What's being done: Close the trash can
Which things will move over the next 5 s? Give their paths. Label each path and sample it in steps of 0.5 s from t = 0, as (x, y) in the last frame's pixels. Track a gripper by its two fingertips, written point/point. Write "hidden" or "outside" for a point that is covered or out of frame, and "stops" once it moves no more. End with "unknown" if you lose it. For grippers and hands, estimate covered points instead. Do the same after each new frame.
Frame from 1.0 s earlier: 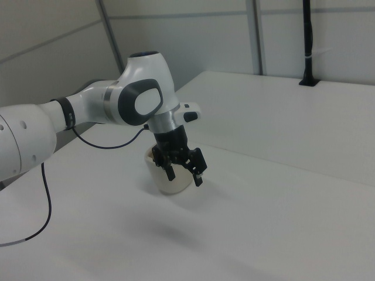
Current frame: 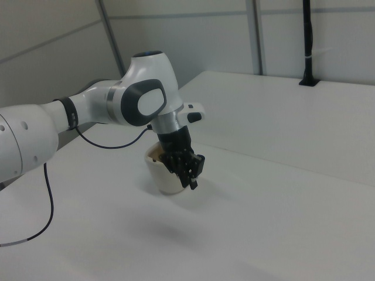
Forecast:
white trash can lid: hidden hidden hidden hidden hidden (170, 133) (169, 135) (167, 143) (166, 150) stops
gripper: (197, 188)/(186, 186) (191, 187)/(191, 187) (189, 184)/(189, 184) (192, 133)/(192, 133) (185, 107)/(184, 107) (173, 117)/(173, 117) (165, 124)/(165, 124) (161, 152)/(161, 152) (159, 155)/(159, 155) (158, 144)/(158, 144) (186, 160)/(171, 157)

